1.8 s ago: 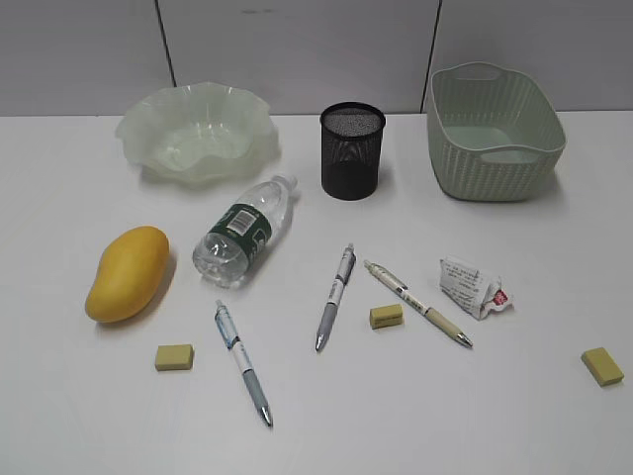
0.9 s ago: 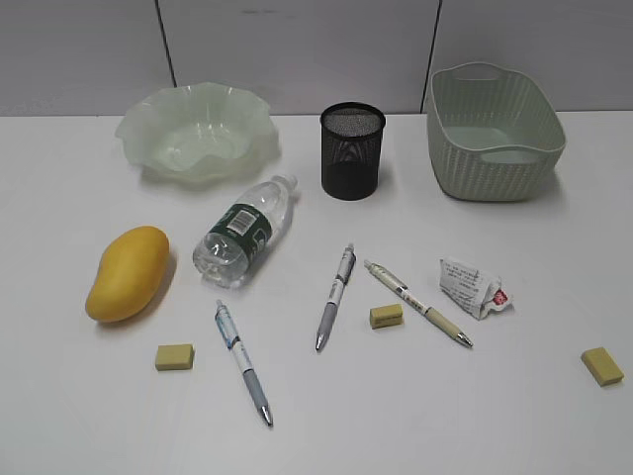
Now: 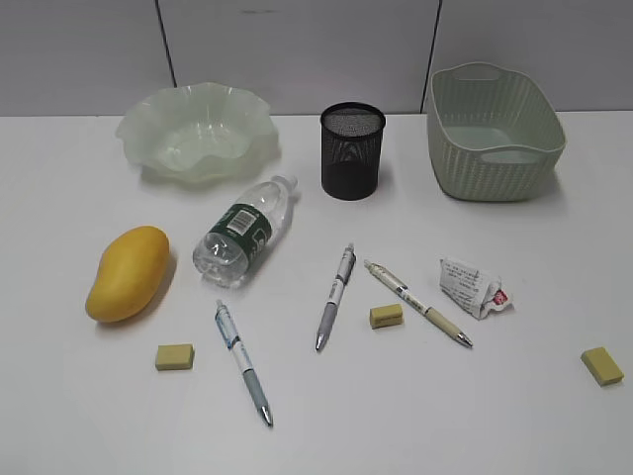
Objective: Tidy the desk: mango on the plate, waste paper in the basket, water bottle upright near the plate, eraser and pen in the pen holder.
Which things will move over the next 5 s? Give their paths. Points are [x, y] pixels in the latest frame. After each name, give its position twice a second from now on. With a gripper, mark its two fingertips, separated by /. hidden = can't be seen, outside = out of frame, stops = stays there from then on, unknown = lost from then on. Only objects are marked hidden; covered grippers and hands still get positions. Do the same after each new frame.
yellow mango: [129, 274] [129, 274] [129, 274] [129, 274] [129, 274] [129, 274] [130, 276] [130, 281] [120, 285] [119, 240] [141, 149]
robot's left gripper: outside outside outside outside [30, 227]/[92, 228] [98, 241]/[154, 244] [106, 250]/[161, 252] [109, 257]/[162, 258] [108, 260]/[160, 261] [74, 233]/[131, 235] [79, 80]/[135, 82]

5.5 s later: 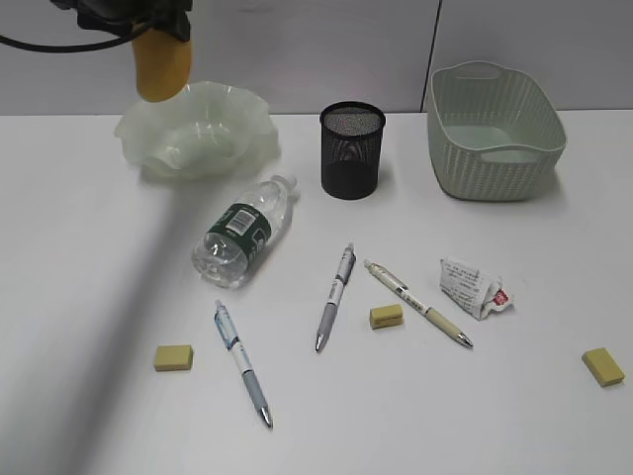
yellow mango: [162, 61] [169, 92] [176, 123] [181, 141] stops
robot's left gripper: [136, 29]/[183, 30] [159, 68]/[201, 69] [161, 101]/[202, 102] [158, 119]/[199, 121] [160, 119]/[201, 121] [156, 118]/[201, 119] [122, 85]/[172, 87] [115, 65]/[165, 65] [20, 52]/[72, 48] outside/[43, 50] outside

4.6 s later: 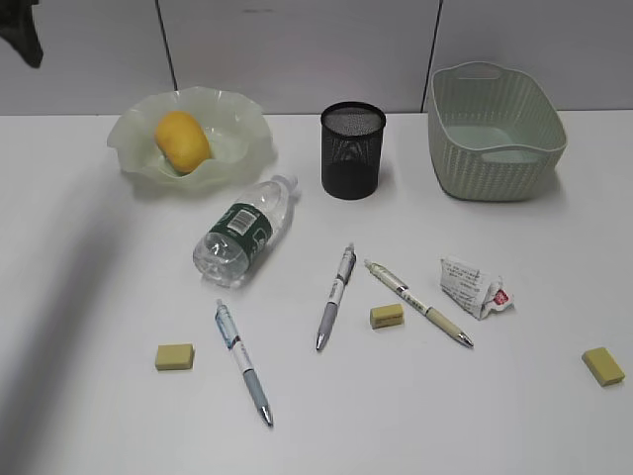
robot's left gripper: outside/[27, 59] outside outside stops
robot's right gripper: outside outside outside outside outside outside outside outside outside outside [532, 196]/[584, 193]

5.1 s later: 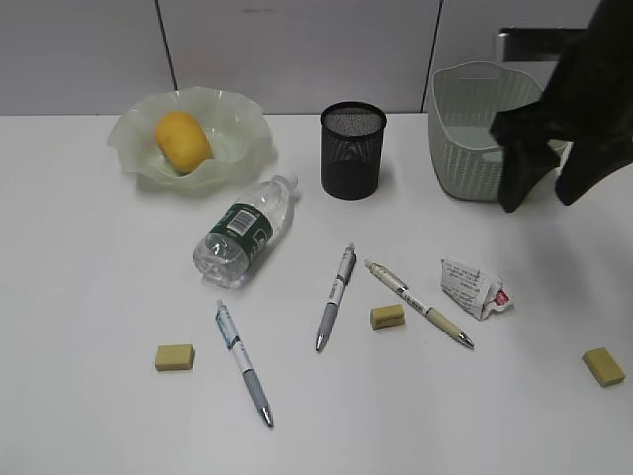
crumpled waste paper: [475, 288] [475, 288] [477, 289] [482, 293] [487, 296] [469, 212] [469, 103] [530, 89] [489, 145] stops
robot's right gripper: [506, 204]/[559, 199] [444, 242]/[489, 233] [440, 267]/[482, 257] [442, 289]/[482, 279] [468, 290]/[469, 290] [415, 186]/[416, 186] [455, 92]/[456, 91] [515, 79]/[517, 79] [489, 80]/[530, 80] [511, 83]/[558, 82] [571, 44]/[619, 43]

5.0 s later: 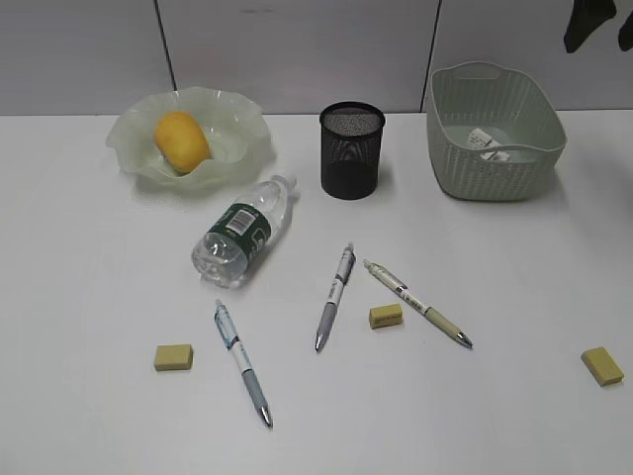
robot's right gripper: [571, 44]/[619, 43] [630, 59]/outside outside outside stops

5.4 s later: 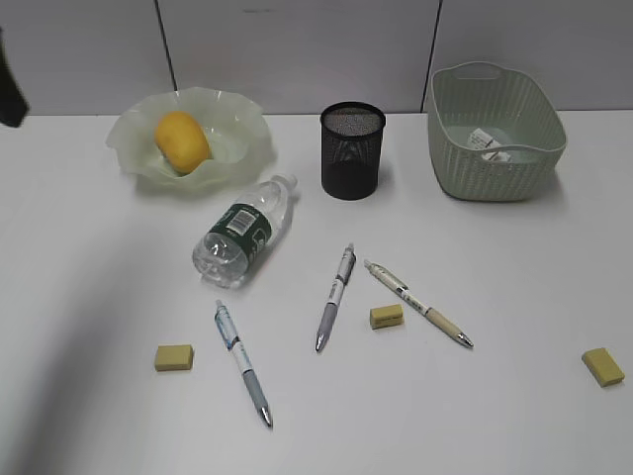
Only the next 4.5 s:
water bottle with green label: [243, 231] [243, 231] [243, 231] [243, 231] [239, 231] [238, 231] [220, 196] [164, 175] [109, 154] [72, 137]
robot's left gripper: outside/[20, 113] [160, 147]/[209, 154] [218, 180]/[260, 188] [229, 204]/[270, 214] [236, 218]/[275, 229] [239, 218]/[273, 228] [217, 184]/[255, 192] [108, 164]/[157, 169] [46, 122]/[97, 119] [58, 126]/[108, 130]

